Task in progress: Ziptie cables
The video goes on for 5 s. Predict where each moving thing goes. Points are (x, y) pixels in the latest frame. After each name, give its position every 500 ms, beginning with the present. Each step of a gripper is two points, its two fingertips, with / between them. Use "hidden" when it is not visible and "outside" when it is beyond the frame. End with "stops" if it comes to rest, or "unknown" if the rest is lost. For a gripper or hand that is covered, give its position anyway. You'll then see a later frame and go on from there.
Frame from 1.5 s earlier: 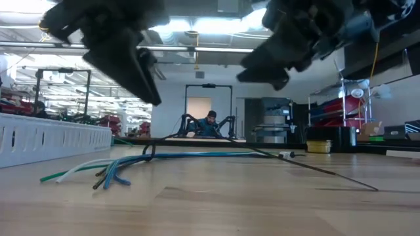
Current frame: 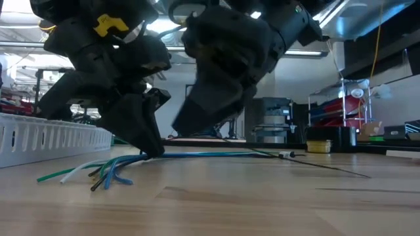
multicolored cable bundle: (154, 159) (153, 158) (151, 158) (150, 158) (176, 160) (185, 160) stops
long black zip tie: (244, 146) (232, 141) (220, 136) (213, 107) (210, 82) (226, 75) (269, 139) (272, 143) (273, 143) (272, 146) (260, 150)
robot's left gripper: (158, 155)/(158, 155) (158, 155)/(158, 155) (145, 163)/(143, 164) (146, 163)/(145, 163) (177, 162)/(176, 162) (185, 155)/(184, 155) (194, 125)/(192, 122) (196, 126)/(190, 121) (208, 136)/(208, 136) (212, 126)/(208, 123) (215, 148)/(212, 149)
robot's right gripper: (177, 129)/(184, 136) (186, 150)/(188, 151) (209, 149)/(209, 149) (223, 112)/(223, 112) outside (236, 43)/(236, 44) (303, 82)/(300, 85) (312, 93)/(308, 96) (305, 88)/(302, 91) (312, 88)/(308, 92) (311, 88)/(307, 91)

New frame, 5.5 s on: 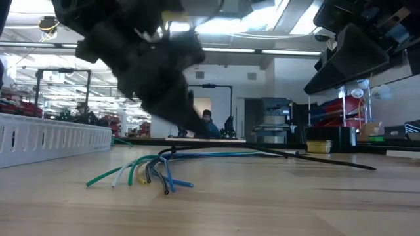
multicolored cable bundle: (184, 159) (184, 159) (188, 158) (194, 154) (198, 152) (202, 151) (206, 151) (209, 153) (209, 158) (200, 163) (190, 166)
long black zip tie: (262, 150) (262, 150) (255, 122) (253, 98) (251, 81) (247, 70) (242, 69) (239, 71) (229, 73) (211, 77) (203, 80)
robot's left gripper: (211, 139)/(209, 139) (210, 150)/(210, 150) (217, 132)/(217, 132) (213, 107)/(213, 107) (212, 106)/(212, 106) (220, 95)/(220, 95) (221, 92)/(221, 92) (221, 92)/(221, 92) (224, 85)/(224, 85) (210, 86)/(210, 86) (188, 92)/(189, 85)
robot's right gripper: (311, 88)/(307, 91) (306, 88)/(303, 91) (286, 95)/(283, 99) (282, 84)/(278, 90) (292, 99)/(291, 104) (231, 122)/(229, 125) (183, 115)/(183, 120) (190, 112)/(189, 114) (183, 141)/(183, 141) (177, 160)/(177, 160) (178, 162)/(178, 162)

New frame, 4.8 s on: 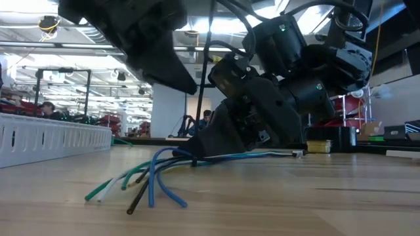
long black zip tie: (203, 80) (203, 80) (198, 80) (190, 80) (190, 81) (193, 83) (200, 81) (205, 79) (205, 79) (199, 82) (173, 97)
robot's left gripper: (195, 93)/(196, 91) (198, 115)/(199, 109) (204, 121)/(203, 121) (201, 95)/(201, 95) (188, 46)/(188, 46) (168, 15)/(168, 15) (159, 44)/(161, 41) (156, 91)/(156, 90) (111, 81)/(104, 78) (66, 82)/(58, 80) (27, 116)/(19, 118)
robot's right gripper: (178, 162)/(178, 162) (178, 162)/(178, 162) (178, 162)/(178, 162) (178, 162)/(178, 162) (178, 163)/(178, 163) (179, 162)/(179, 162) (217, 92)/(212, 98) (264, 106)/(252, 107) (236, 160)/(223, 153) (228, 176)/(218, 171) (230, 180)/(229, 179)

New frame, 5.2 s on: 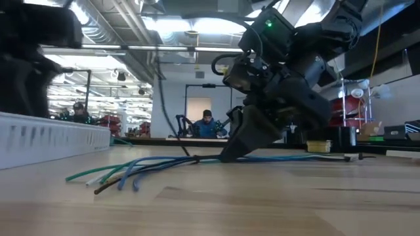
multicolored cable bundle: (200, 162) (259, 133) (268, 77) (258, 52) (256, 51) (255, 54) (235, 69) (199, 65) (191, 65) (171, 67) (163, 67)
long black zip tie: (163, 103) (217, 108) (225, 79) (217, 63) (224, 73) (224, 75) (216, 84) (187, 82) (185, 79) (181, 83) (180, 85)
white slotted cable duct: (45, 139) (67, 147) (91, 149) (95, 150) stops
robot's left gripper: (47, 133)/(36, 136) (148, 130)/(139, 134) (197, 77)/(188, 76) (165, 22)/(160, 4) (195, 48)/(199, 21) (213, 64)/(218, 44) (196, 52)/(196, 52) (175, 50)/(175, 50) (169, 36)/(169, 35) (156, 68)/(156, 68) (164, 59)/(164, 59)
robot's right gripper: (234, 174)/(234, 174) (278, 132)/(278, 132) (273, 53)/(273, 53) (250, 26)/(250, 26) (249, 33)/(249, 33) (248, 36)/(248, 36) (249, 43)/(248, 44) (272, 53)/(263, 66) (239, 128)/(239, 126) (217, 100)/(218, 99) (216, 100)/(215, 105)

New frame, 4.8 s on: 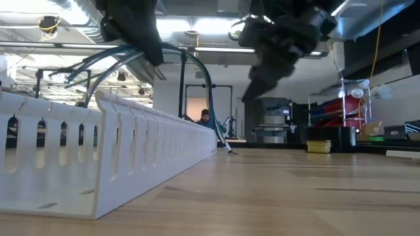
multicolored cable bundle: (167, 69) (156, 63) (168, 93) (166, 85) (163, 78) (161, 74) (157, 88) (159, 106) (156, 115) (155, 116) (145, 114)
long black zip tie: (182, 85) (177, 84) (177, 106) (181, 101) (185, 95) (186, 94) (180, 106) (187, 117) (190, 124) stops
white slotted cable duct: (95, 150) (95, 150) (95, 150) (95, 150) (95, 150) (100, 150) (122, 149) stops
robot's left gripper: (160, 64)/(160, 64) (159, 53)/(159, 53) (156, 91)/(156, 91) (168, 71)/(168, 71) (176, 46)/(176, 46) (167, 82)/(168, 82) (157, 98)/(157, 98) (174, 110)/(174, 110) (173, 128)/(174, 128) (171, 131)/(171, 131) (167, 147)/(167, 147)
robot's right gripper: (247, 97)/(244, 102) (208, 112)/(211, 112) (216, 112)/(217, 113) (220, 131)/(221, 136) (216, 120)/(220, 120) (205, 126)/(209, 127) (207, 115)/(211, 115) (213, 119)/(217, 118) (217, 122)/(220, 120) stops

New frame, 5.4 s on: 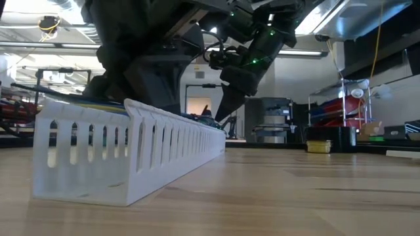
multicolored cable bundle: (138, 112) (136, 112) (136, 114) (137, 116) (146, 120) (139, 115) (121, 120) (114, 125) (113, 125) (118, 129) (123, 132)
long black zip tie: (190, 125) (190, 125) (191, 125) (192, 126) (195, 127) (185, 122) (162, 123) (151, 125) (151, 125) (148, 127) (144, 130)
white slotted cable duct: (123, 149) (113, 148) (109, 147) (105, 147) (110, 143) (105, 129) (106, 135) (112, 143) (112, 143) (131, 146) (151, 148)
robot's left gripper: (174, 145)/(175, 145) (171, 148)/(171, 148) (164, 149)/(165, 148) (164, 142)/(165, 142) (143, 138)/(164, 136) (144, 116)/(162, 114) (114, 116)/(138, 118) (118, 110)/(136, 114) (85, 87)/(93, 93) (101, 129)/(93, 139) (127, 97)/(122, 90)

